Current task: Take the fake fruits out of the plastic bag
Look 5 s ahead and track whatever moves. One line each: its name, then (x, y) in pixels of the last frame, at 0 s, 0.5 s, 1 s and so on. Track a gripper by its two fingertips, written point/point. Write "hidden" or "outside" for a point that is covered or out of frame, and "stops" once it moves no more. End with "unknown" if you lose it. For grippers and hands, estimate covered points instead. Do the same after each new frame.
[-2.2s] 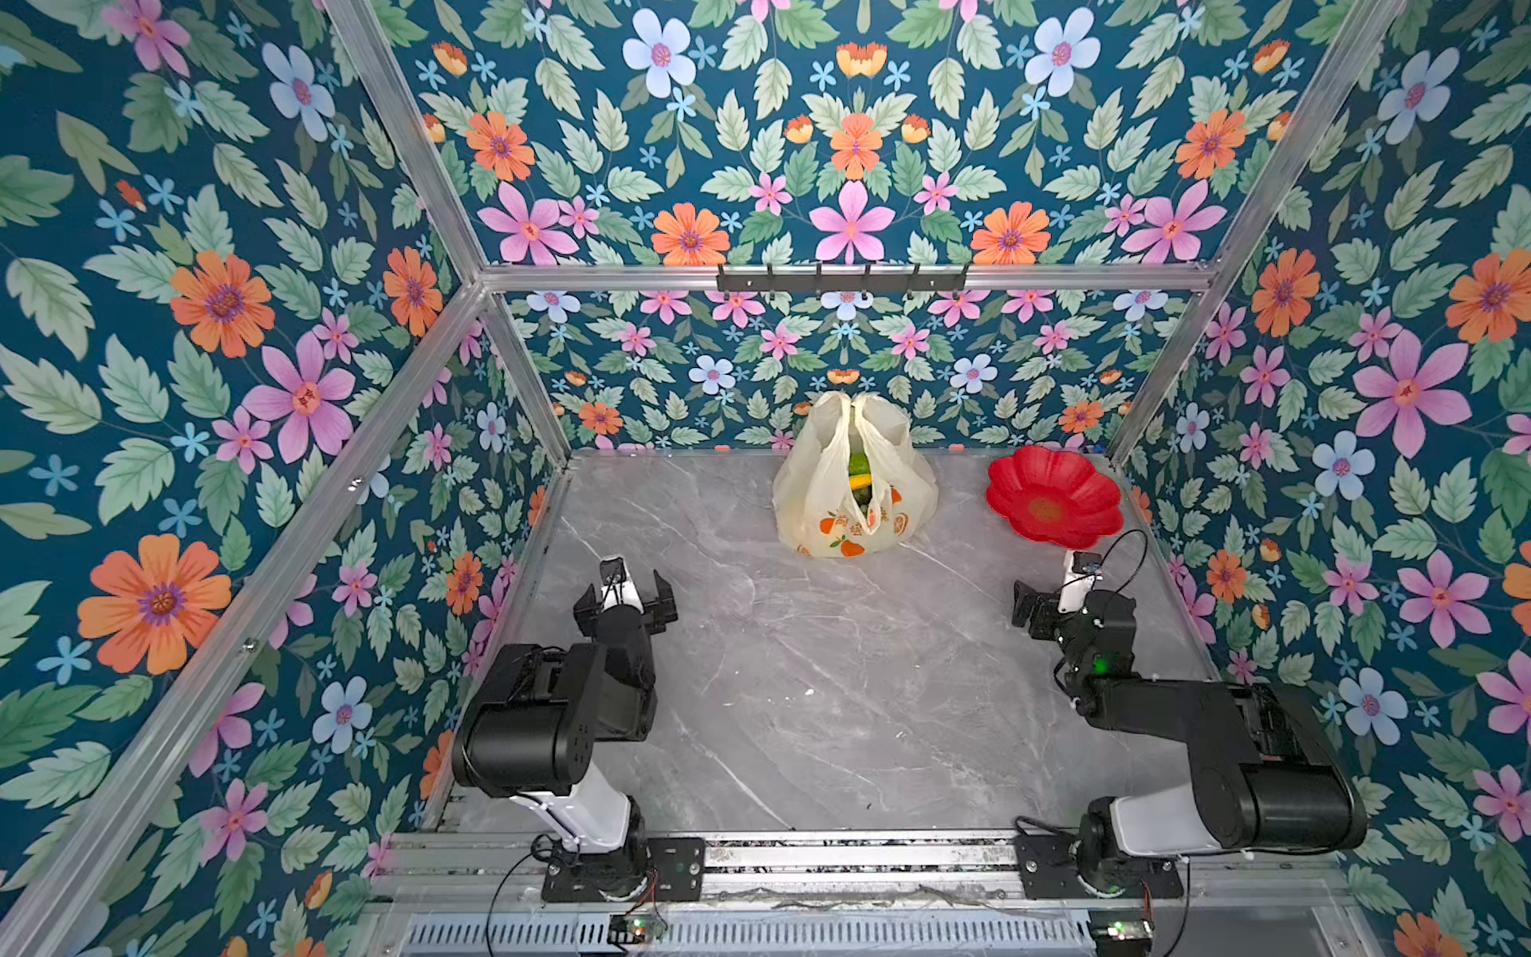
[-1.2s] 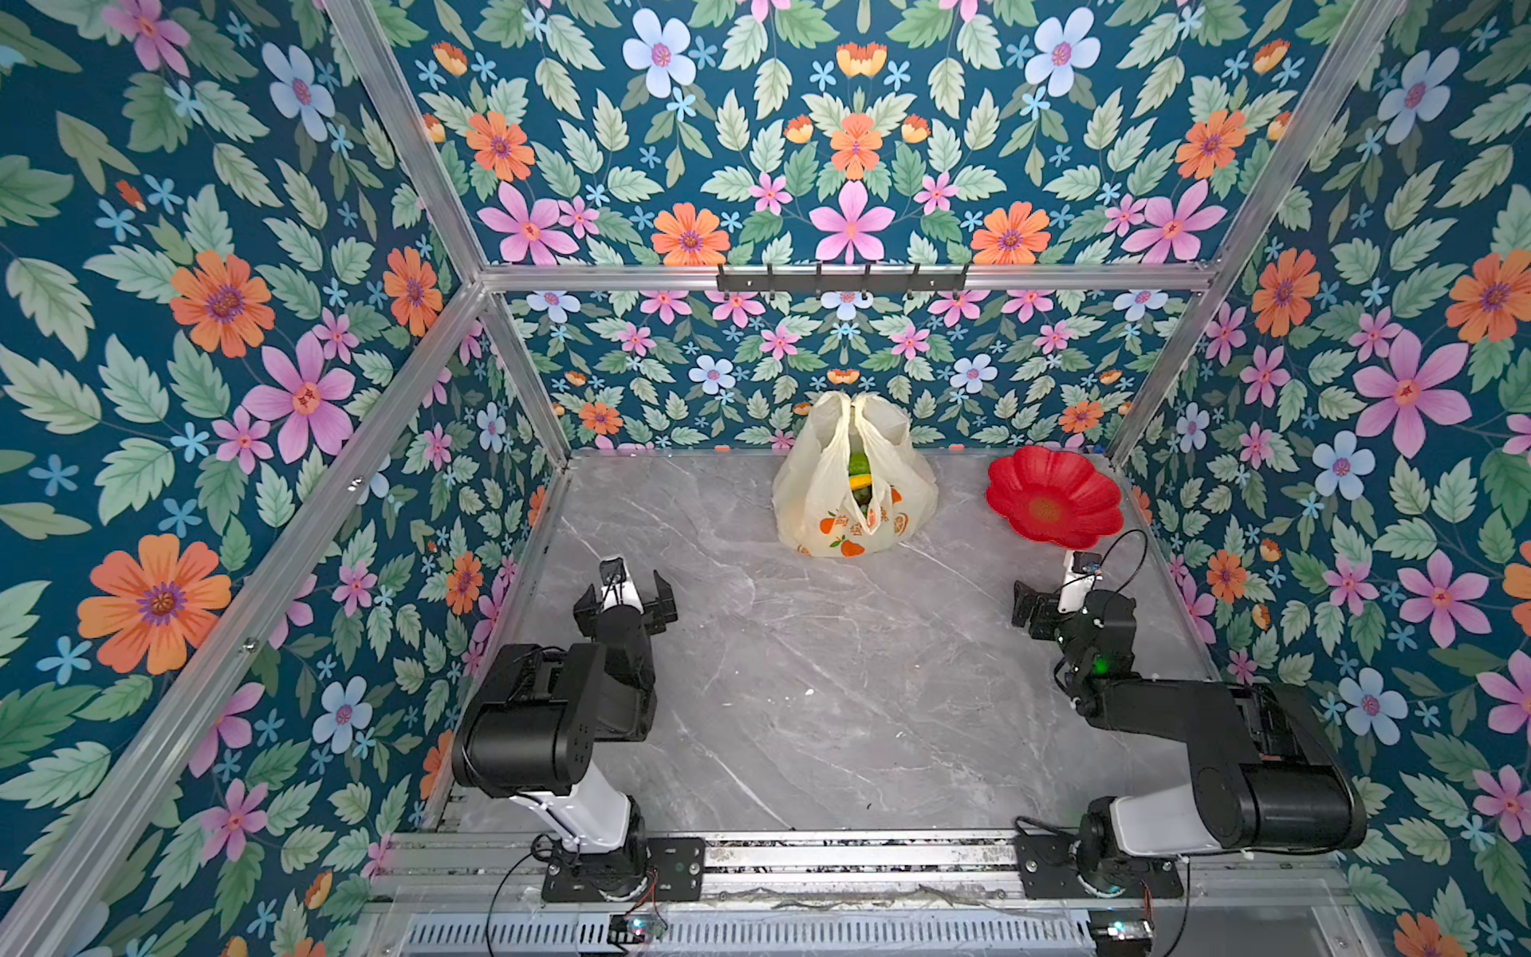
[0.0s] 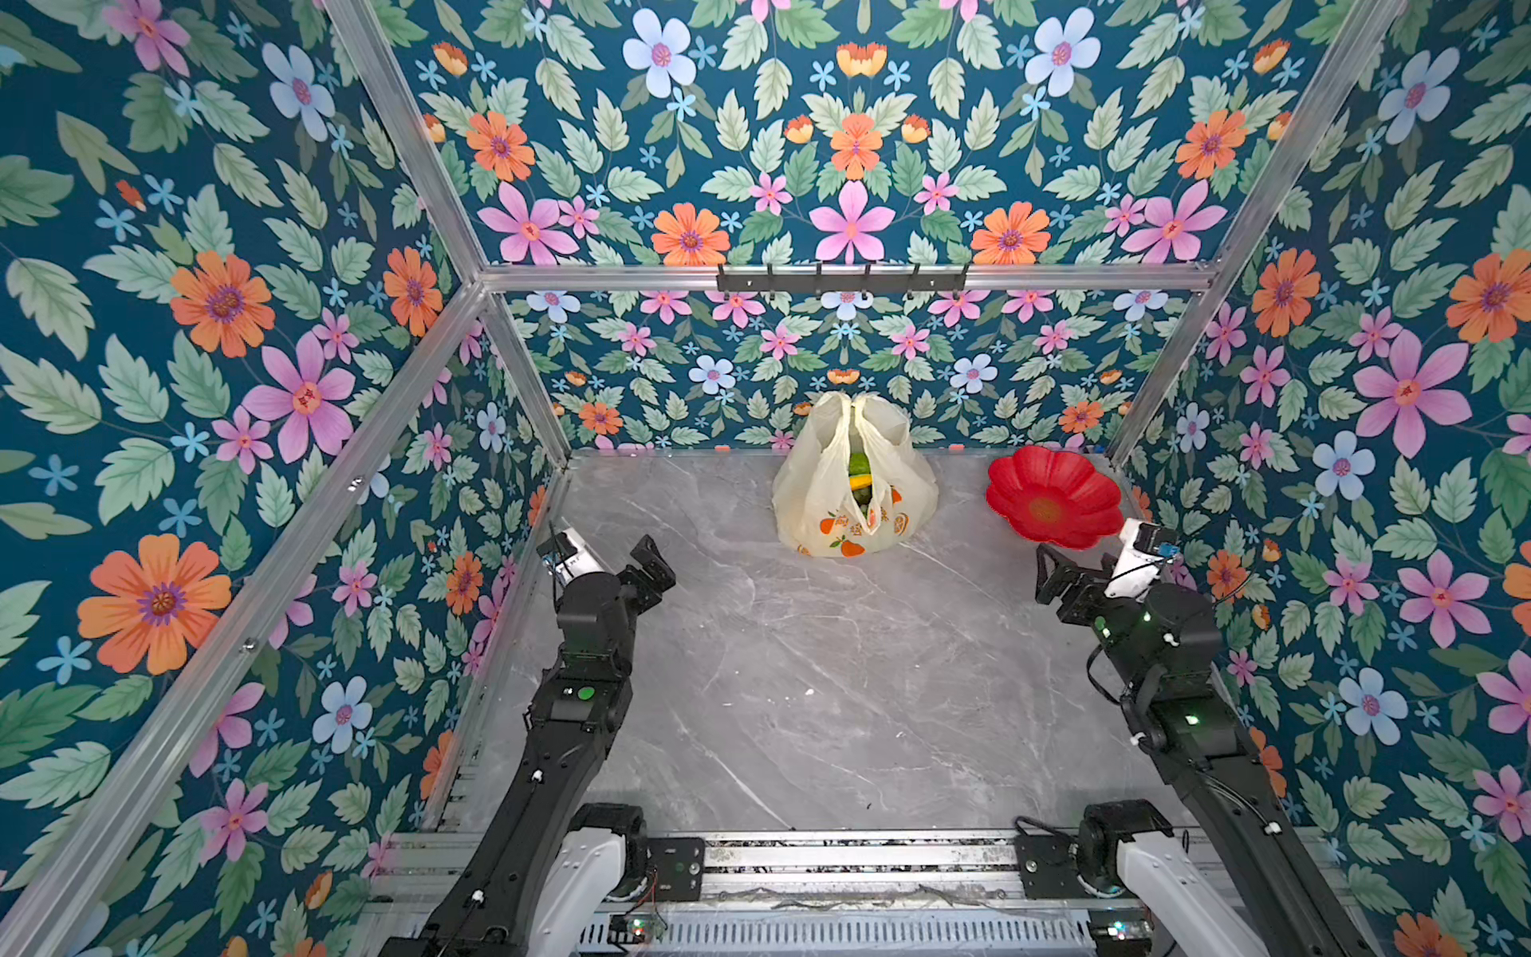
cream plastic bag: (854, 481) (854, 481) (854, 481) (851, 492) (846, 511) (839, 532) (828, 550) (831, 550) (840, 554) (841, 572) (842, 591)
yellow fake banana: (859, 481) (859, 481) hidden hidden hidden (817, 531) (808, 546) (814, 547) (822, 554) (813, 565) (804, 577)
green fake grapes: hidden hidden hidden hidden hidden (850, 544) (844, 555) (844, 555) hidden hidden (856, 586)
round green fake fruit: (859, 462) (859, 462) hidden hidden hidden (828, 516) (824, 528) (832, 537) (842, 550) (842, 557) (842, 565)
left gripper: (627, 557)/(648, 534) (792, 505)/(809, 495) (833, 464)/(850, 459) (831, 463)/(846, 461) (801, 489)/(813, 486) (774, 516)/(785, 515) (757, 535)/(768, 536) (737, 513)/(748, 512) (724, 496)/(736, 493) (723, 535)/(734, 535) (722, 574)/(732, 577)
right gripper: (1041, 545)/(1108, 557) (1043, 586)/(1041, 636) (1041, 588)/(1039, 638) (1004, 569)/(1003, 611) (942, 538)/(944, 564) (882, 502)/(887, 519) (866, 483)/(875, 500) (912, 491)/(919, 502) (947, 497)/(949, 512) (953, 538)/(954, 555) (959, 579)/(959, 598)

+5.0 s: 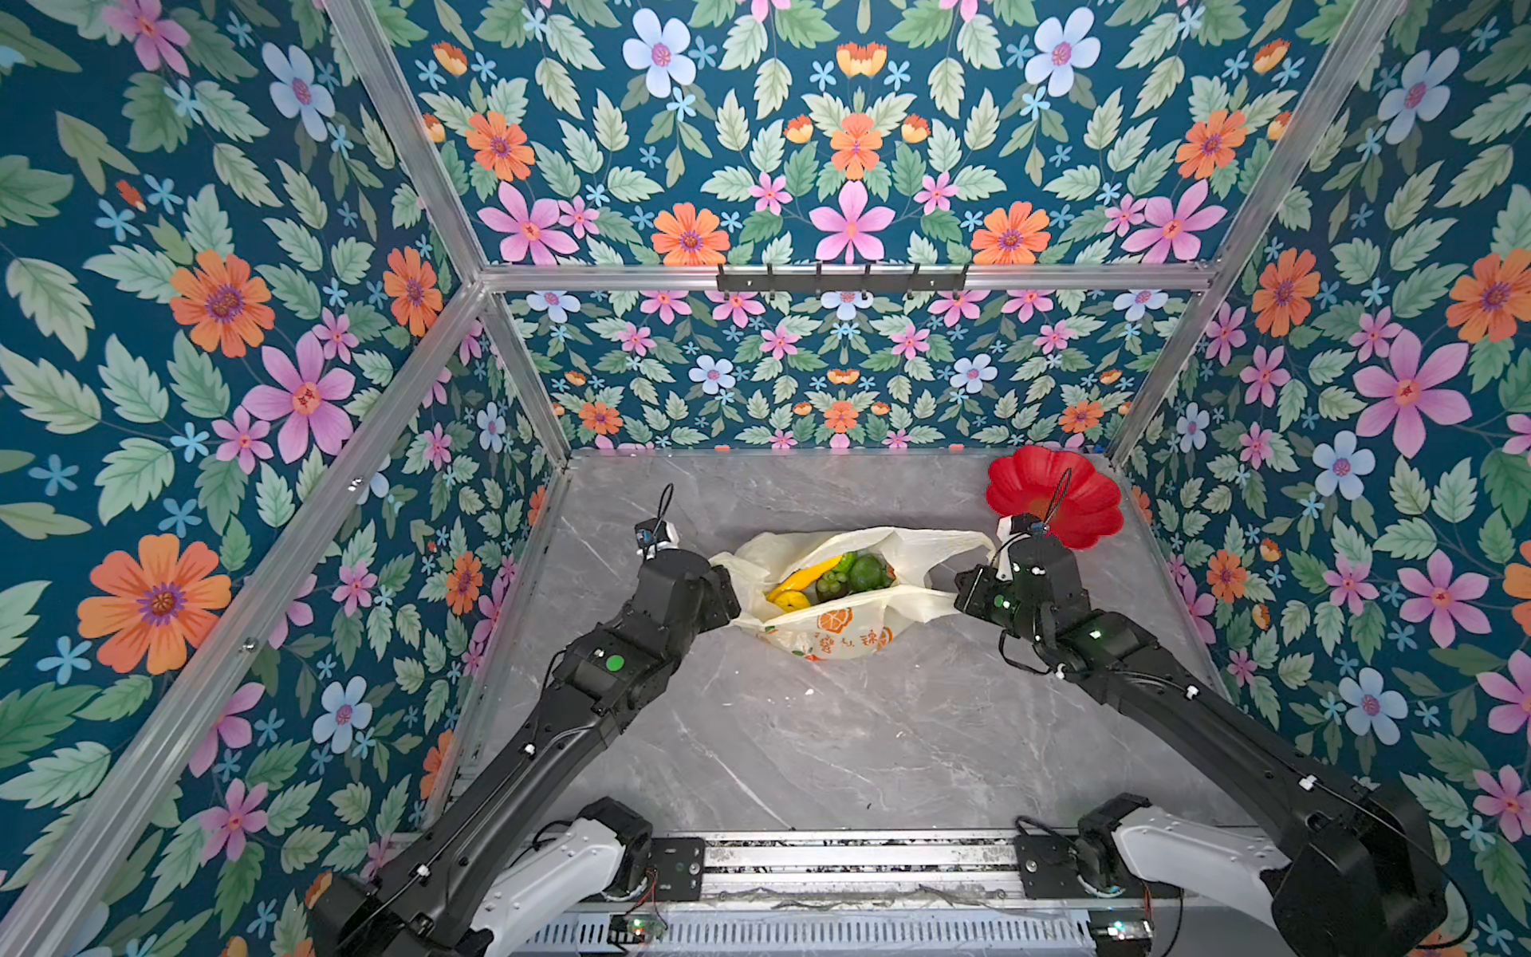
left gripper: (722, 574)/(732, 577) (763, 577)/(777, 584) (878, 567)/(895, 579) (858, 576)/(878, 590) (815, 588)/(834, 607) (784, 583)/(798, 601) (770, 583)/(779, 595) (766, 587)/(773, 597) (774, 580)/(781, 592) stops
right gripper: (959, 579)/(959, 598) (961, 577)/(961, 599) (964, 579)/(964, 601) (970, 587)/(971, 613) (968, 592)/(969, 618) (968, 599)/(969, 623) (985, 601)/(983, 623) (989, 594)/(989, 616) (979, 580)/(987, 615) (957, 583)/(963, 625) (898, 576)/(905, 611)

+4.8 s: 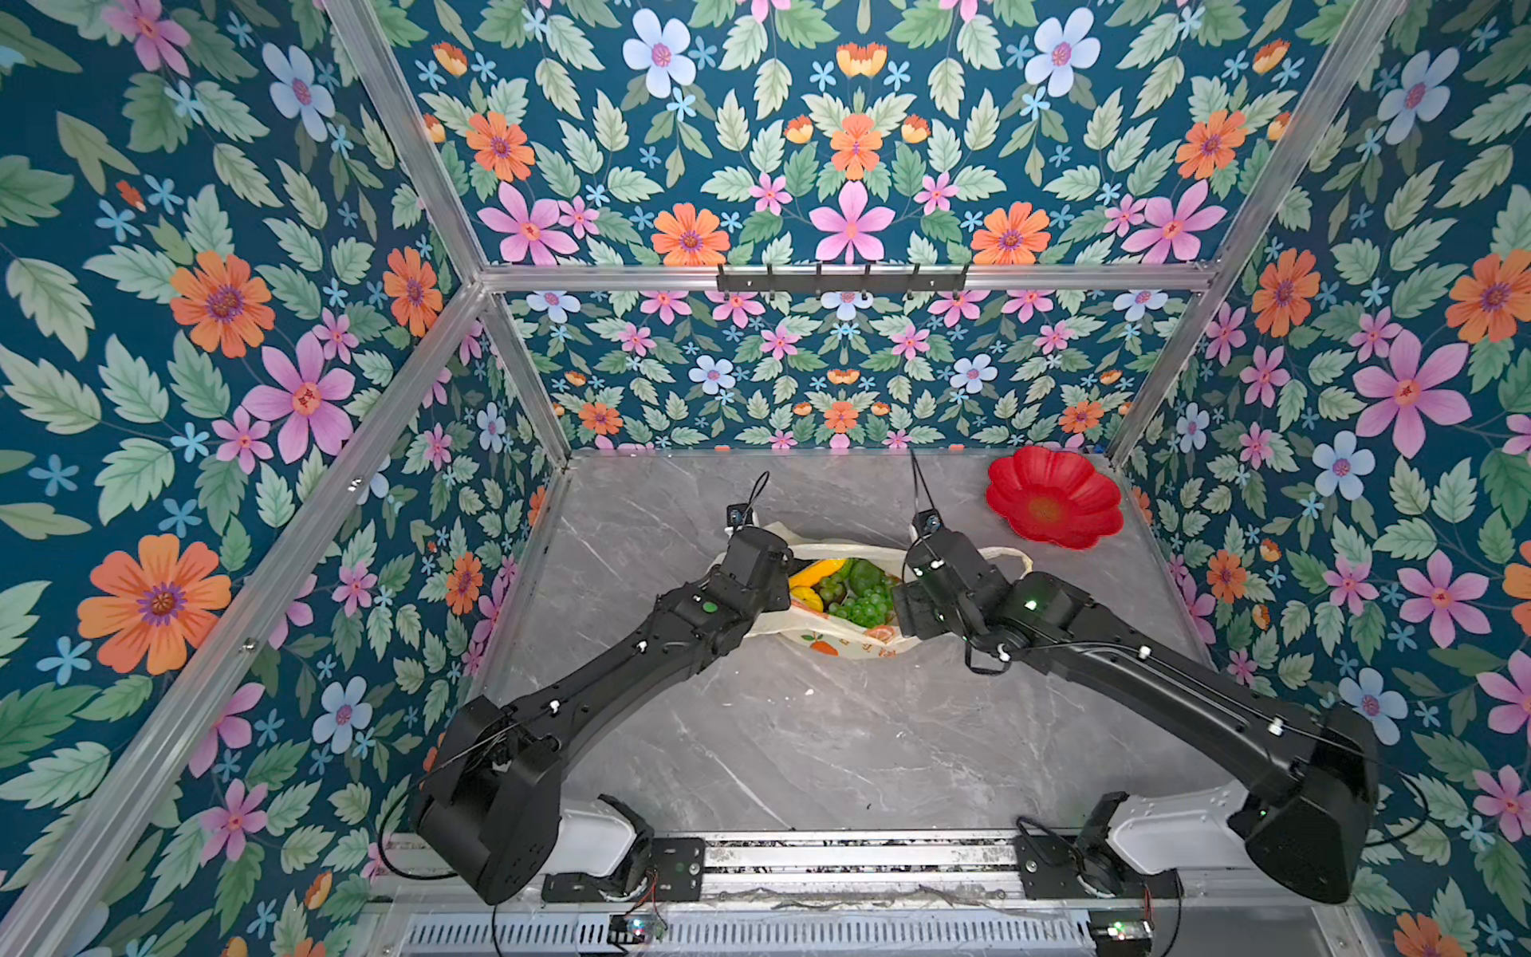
yellow fake banana: (811, 574) (804, 581) (806, 584) (806, 586) (803, 590) (799, 593) (793, 599) hidden hidden hidden (800, 588)
left gripper: (780, 574)/(787, 586) (771, 583)/(778, 595) (758, 595)/(766, 605) (751, 603)/(761, 613) (751, 608)/(761, 617) (751, 612)/(761, 622) (729, 612)/(739, 622) (759, 597)/(771, 609) (817, 572)/(832, 587) (818, 560)/(833, 574) (756, 558)/(768, 567)
right gripper: (899, 589)/(904, 629) (896, 556)/(906, 585) (908, 530)/(914, 550) (911, 528)/(914, 550) (903, 539)/(907, 569) (895, 550)/(899, 589) (933, 580)/(931, 605) (946, 584)/(943, 605) stops

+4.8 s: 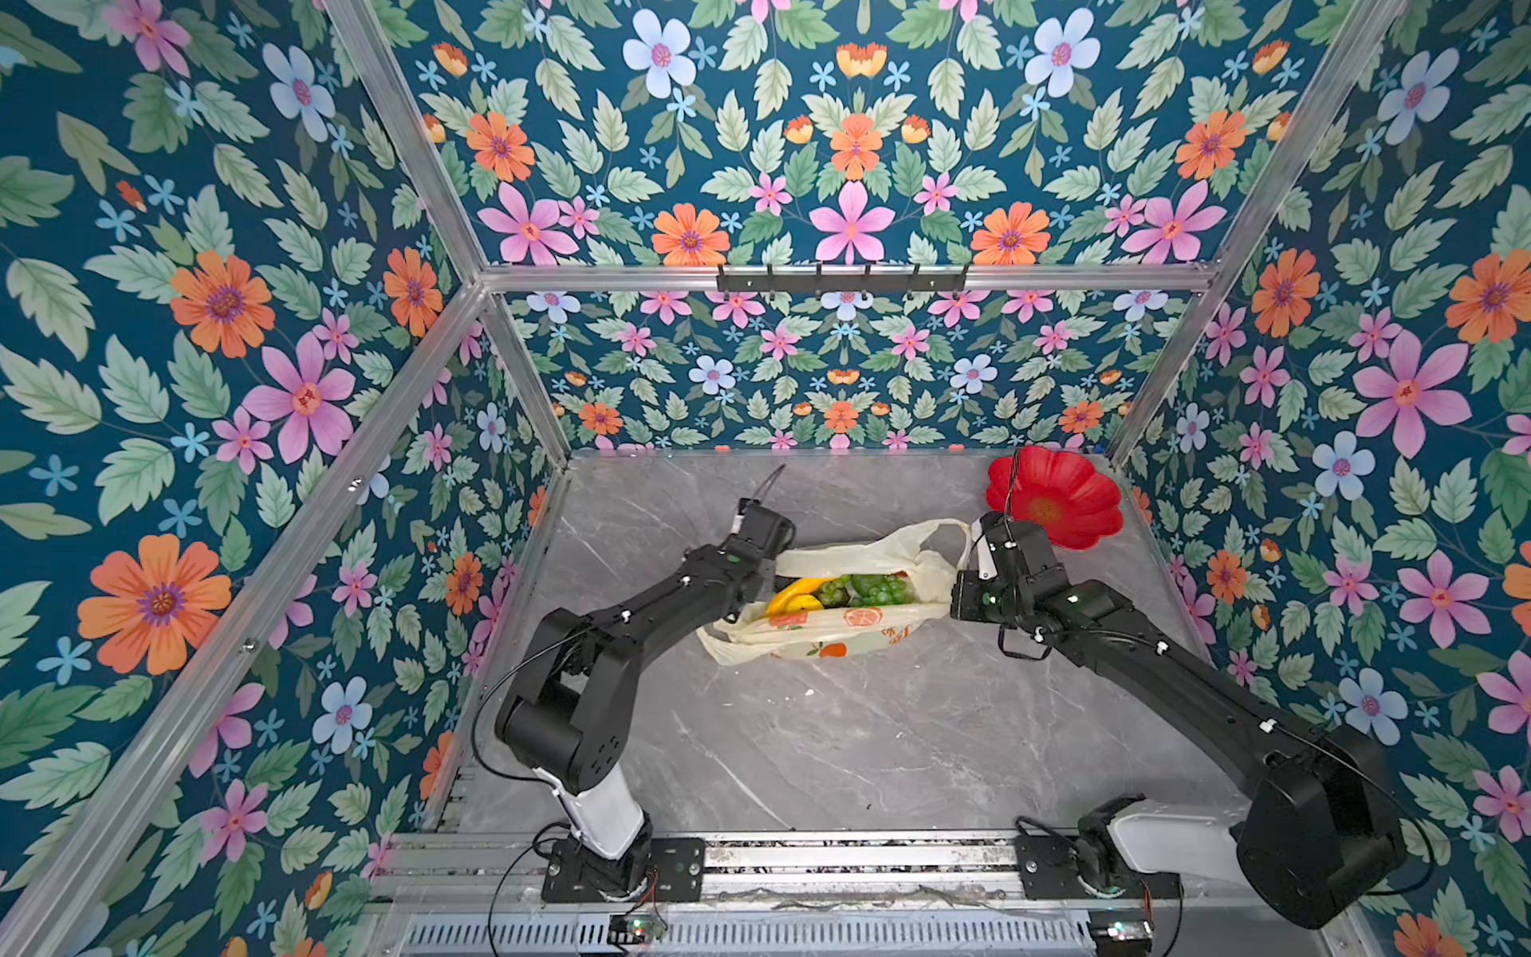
left gripper: (763, 565)/(775, 574) (742, 546)/(754, 553) (750, 566)/(766, 575) (718, 584)/(731, 591) (728, 569)/(740, 576) (734, 558)/(745, 565) (720, 565)/(732, 573) (720, 558)/(732, 565) (749, 566)/(763, 581) (749, 613)/(760, 623) (751, 603)/(760, 613)
right gripper: (954, 589)/(952, 608) (948, 584)/(946, 603) (947, 592)/(947, 609) (951, 604)/(951, 616) (927, 581)/(937, 609) (878, 568)/(895, 598) (883, 539)/(893, 561) (889, 532)/(894, 548) (896, 544)/(901, 557) stops

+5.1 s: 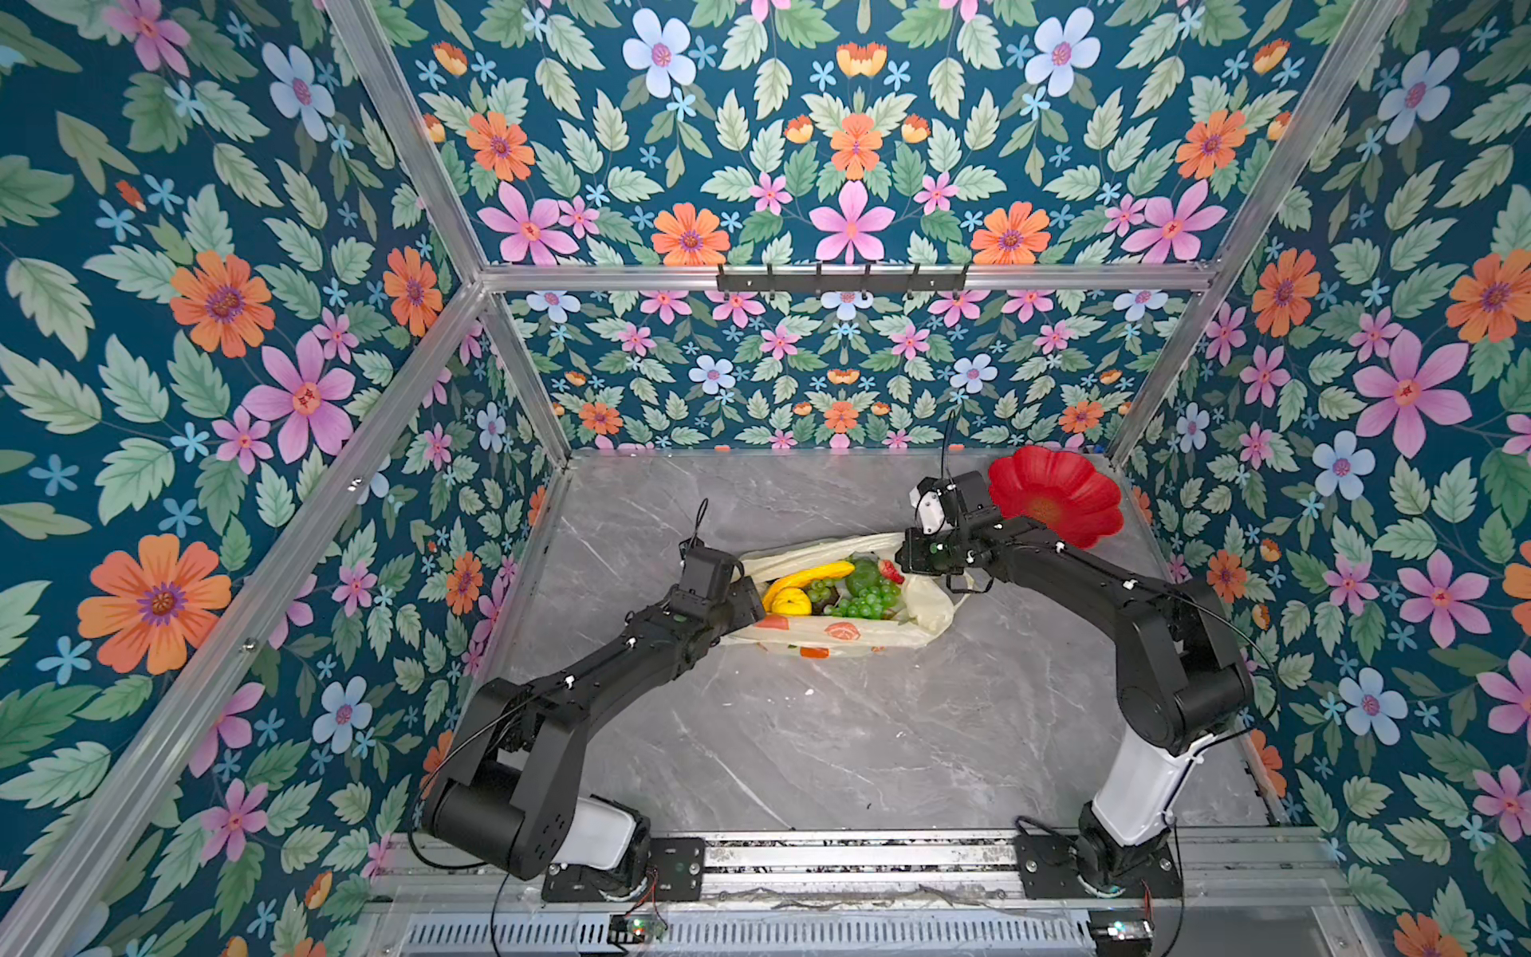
cream plastic bag: (842, 593) (835, 586) (830, 579) (822, 587) (820, 594) (822, 596) (821, 593) (819, 591) (813, 586) (784, 593) (777, 596)
yellow fake banana: (806, 577) (800, 578) (794, 579) (800, 575) (801, 576) (801, 577) (800, 577) (799, 577) (797, 578) (770, 592) (757, 600)
green fake grapes: (866, 596) (857, 584) (854, 581) (844, 603) (846, 608) (849, 608) (849, 605) (849, 603) (851, 596) (823, 605) (810, 604)
round green fake fruit: hidden hidden (825, 557) (821, 555) (822, 561) (823, 562) (823, 562) (823, 561) (821, 556) (780, 563) (761, 565)
round yellow fake fruit: (789, 603) (785, 603) (782, 608) (786, 612) (787, 612) (787, 612) (787, 612) (788, 614) (789, 613) (772, 626) (760, 635)
red fake strawberry: (890, 572) (879, 563) (873, 560) hidden (883, 562) (883, 560) (884, 558) (885, 557) (880, 556) (830, 555) (814, 549)
dark fake avocado: hidden hidden hidden (777, 569) hidden hidden hidden hidden (780, 567) (745, 588) (729, 593)
left gripper: (751, 601)/(761, 610) (732, 611)/(741, 621) (730, 620)/(739, 629) (756, 626)/(765, 635) (763, 631)/(772, 640) (759, 632)/(769, 641) (765, 632)/(779, 646) (785, 601)/(803, 615) (766, 571)/(782, 579) (716, 579)/(728, 586) (721, 587)/(733, 596)
right gripper: (899, 550)/(904, 562) (894, 528)/(898, 540) (883, 507)/(888, 519) (877, 539)/(885, 569) (891, 580)/(900, 608) (912, 589)/(914, 605) (919, 584)/(919, 598) (922, 581)/(922, 596) (918, 576)/(918, 590) (868, 561)/(868, 577) (851, 552)/(851, 568)

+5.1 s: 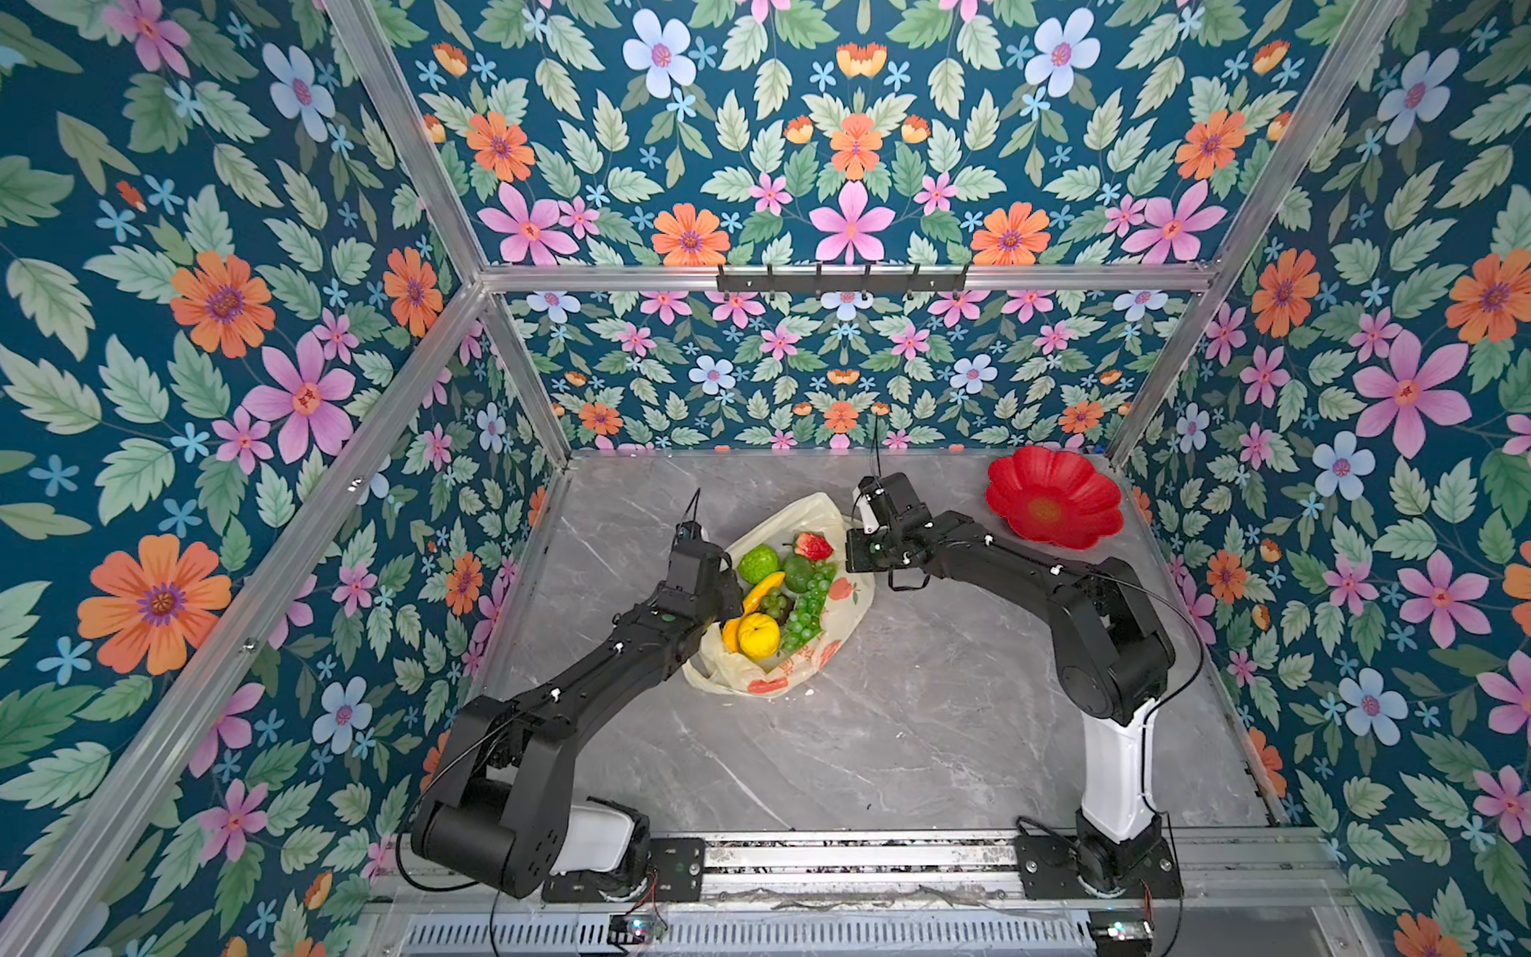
red flower-shaped bowl: (1053, 495) (1053, 495) (1053, 495) (1053, 495) (1053, 495) (1053, 495) (1051, 496) (1046, 498) (1041, 500) (1009, 546) (983, 586)
right gripper: (849, 550)/(849, 567) (844, 555)/(849, 581) (842, 579)/(852, 610) (854, 581)/(861, 617) (970, 561)/(981, 583) (1029, 542)/(1039, 563) (1065, 527)/(1074, 551) (1067, 530)/(1074, 553) (1069, 534)/(1074, 555) (1054, 582)/(1057, 602) (1043, 622)/(1043, 641)

